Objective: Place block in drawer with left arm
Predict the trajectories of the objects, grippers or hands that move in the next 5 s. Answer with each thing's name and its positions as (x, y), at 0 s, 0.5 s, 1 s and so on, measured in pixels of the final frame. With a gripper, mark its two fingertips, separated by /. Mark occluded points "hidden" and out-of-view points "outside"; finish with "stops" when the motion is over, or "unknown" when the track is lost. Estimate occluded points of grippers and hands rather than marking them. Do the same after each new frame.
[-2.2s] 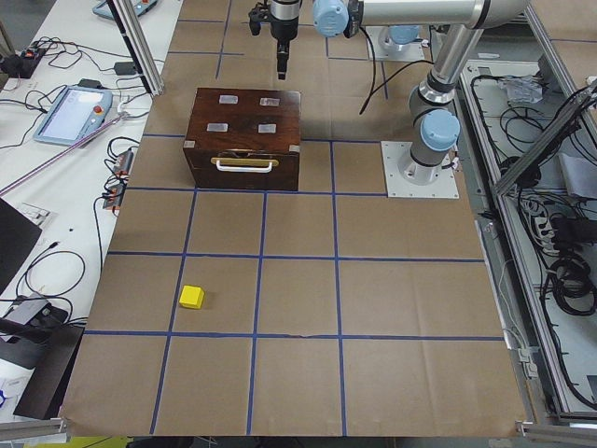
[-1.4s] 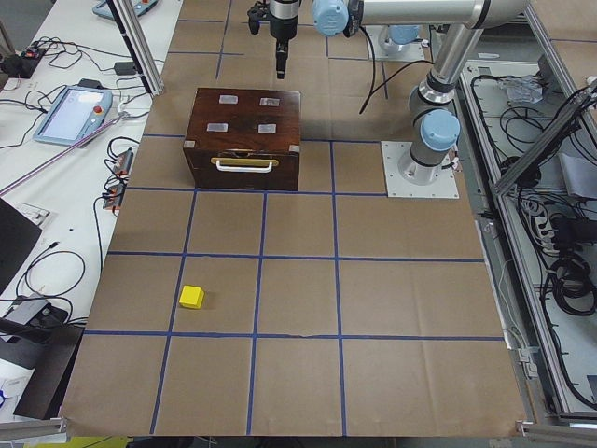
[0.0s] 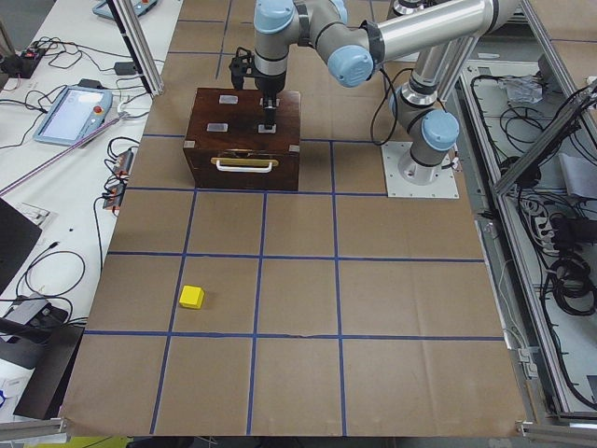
robot's left gripper: (269, 126)/(268, 103) (268, 154)/(268, 127) (265, 168)/(265, 140) (264, 178)/(263, 149) (261, 184)/(262, 156) (256, 189)/(257, 161) (251, 191)/(253, 164) (250, 194)/(252, 167) (248, 197)/(250, 170) (247, 199)/(250, 172) (244, 202)/(247, 175)

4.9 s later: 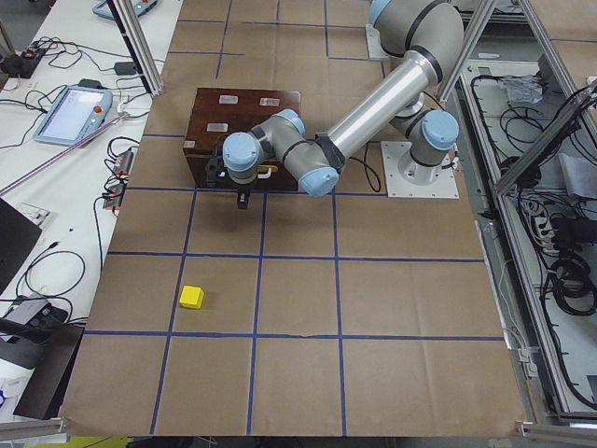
wooden drawer with white handle: (243, 153) (242, 156) (242, 158) (242, 161) (241, 164) (241, 168) (241, 172) (241, 176) (240, 179) stops
robot's left gripper: (245, 201)/(248, 174) (244, 204)/(247, 178) (239, 208)/(242, 181) (238, 212)/(241, 185) (241, 220)/(243, 193) (243, 226)/(244, 198) (241, 227)/(243, 200) (243, 232)/(245, 204) (241, 239)/(243, 210) (238, 238)/(240, 210) (233, 236)/(236, 207)

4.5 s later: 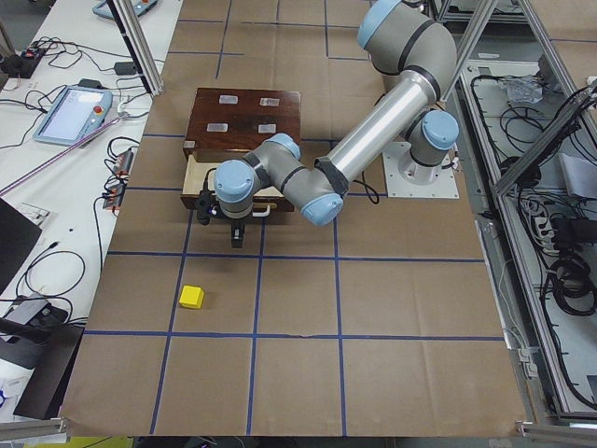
yellow block: (191, 297) (191, 297) (191, 297) (191, 297) (191, 297) (191, 297) (191, 297) (191, 297) (189, 294) (196, 283) (218, 255)
robot's left gripper: (238, 239)/(241, 210) (234, 236)/(237, 207) (215, 253)/(219, 222) (192, 279)/(197, 247) (183, 304)/(190, 272) (186, 309)/(192, 277) (191, 311)/(196, 281) (194, 311)/(199, 284) (193, 304)/(196, 287) (197, 295)/(201, 276) (224, 261)/(227, 243)

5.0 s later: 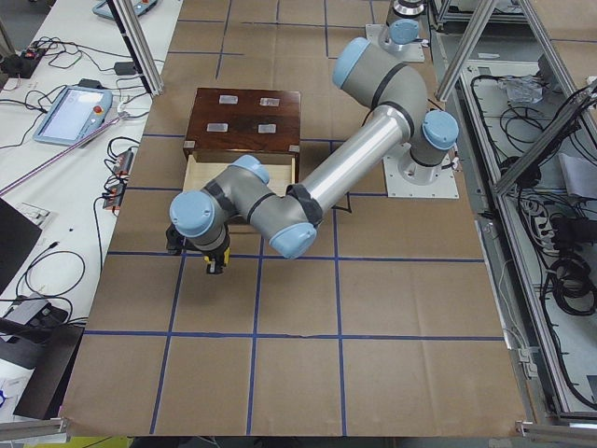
yellow block: (218, 254) (229, 223) (241, 191) (246, 175) (246, 173) (246, 171) (251, 176) (254, 180) stops
robot's left gripper: (225, 260)/(227, 242) (250, 232)/(252, 215) (253, 194)/(254, 179) (248, 178)/(249, 164) (249, 175)/(250, 161) (252, 178)/(253, 164) (245, 177)/(247, 153) (244, 165)/(246, 140) (255, 138)/(254, 114) (266, 104)/(262, 81) (276, 78)/(273, 57)

